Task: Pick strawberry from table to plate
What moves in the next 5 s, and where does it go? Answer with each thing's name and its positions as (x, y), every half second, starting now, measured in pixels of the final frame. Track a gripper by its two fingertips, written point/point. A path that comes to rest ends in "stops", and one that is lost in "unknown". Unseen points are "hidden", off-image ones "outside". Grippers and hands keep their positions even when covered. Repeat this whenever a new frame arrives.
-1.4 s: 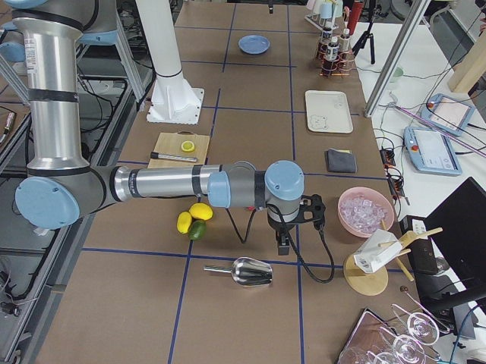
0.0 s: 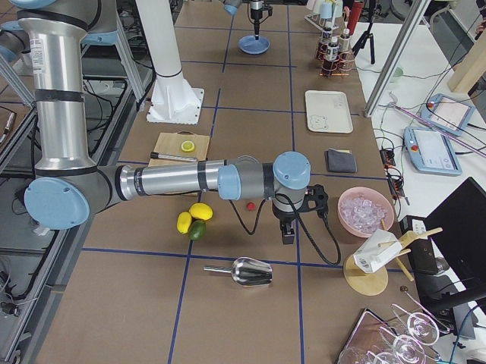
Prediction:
blue plate: (254, 44) (254, 44) (254, 45) (255, 45) (259, 43) (263, 45) (259, 66) (256, 87) (252, 106) stops
robot's left gripper: (255, 40)/(255, 43) (255, 41)/(255, 43) (255, 41)/(255, 43) (254, 42)/(254, 43) (255, 41)/(254, 41) (269, 34)/(269, 35) (277, 48)/(278, 48) (255, 83)/(255, 83) (245, 99)/(245, 99) (249, 92)/(251, 93) (255, 75)/(260, 80)
robot's right gripper: (282, 212)/(285, 239) (282, 212)/(286, 238) (282, 211)/(286, 238) (283, 211)/(286, 238) (283, 209)/(287, 235) (283, 208)/(287, 235) (283, 208)/(287, 235) (284, 208)/(287, 234) (284, 207)/(287, 233) (284, 205)/(287, 232) (283, 196)/(285, 221)

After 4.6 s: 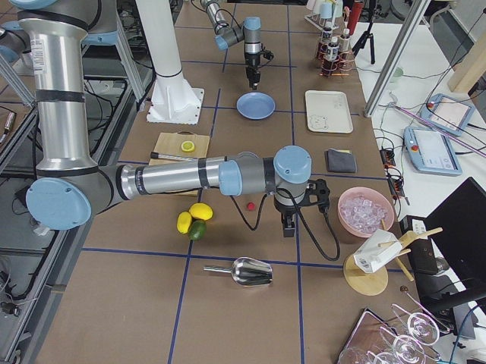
robot's left gripper: (250, 90)/(252, 92) (257, 71)/(262, 76) (274, 46)/(278, 52) (283, 28)/(284, 36) (284, 27)/(285, 34) (284, 27)/(285, 35) (284, 28)/(285, 35) (286, 23)/(286, 31) (294, 10)/(291, 19) (291, 3)/(287, 13) (289, 2)/(285, 12)
robot's right gripper: (284, 205)/(287, 231) (283, 194)/(285, 219) (272, 188)/(273, 209) (259, 190)/(259, 209) (252, 194)/(252, 212) (250, 197)/(250, 212) (251, 199)/(251, 205) (261, 169)/(262, 176) (270, 122)/(270, 128) (259, 104)/(260, 109) (257, 103)/(257, 108)

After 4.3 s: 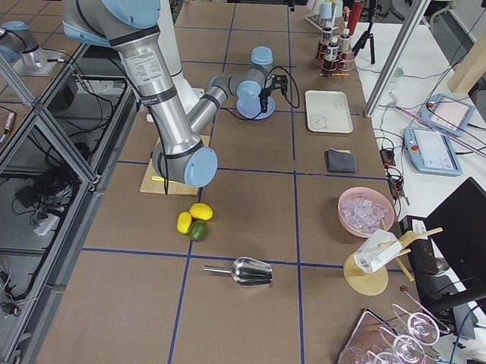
robot's left gripper: (294, 5)/(290, 15) (289, 3)/(285, 12) (289, 2)/(285, 12) (289, 2)/(285, 12) (288, 1)/(284, 10) outside/(277, 6) outside/(273, 5) stops
robot's right gripper: (264, 108)/(264, 113) (258, 103)/(258, 107) (256, 104)/(257, 108) (257, 97)/(257, 107) (268, 97)/(269, 110) (280, 125)/(285, 140) (289, 168)/(295, 189) (273, 219)/(278, 244) (268, 238)/(273, 265) (273, 239)/(278, 266) (274, 237)/(279, 265)

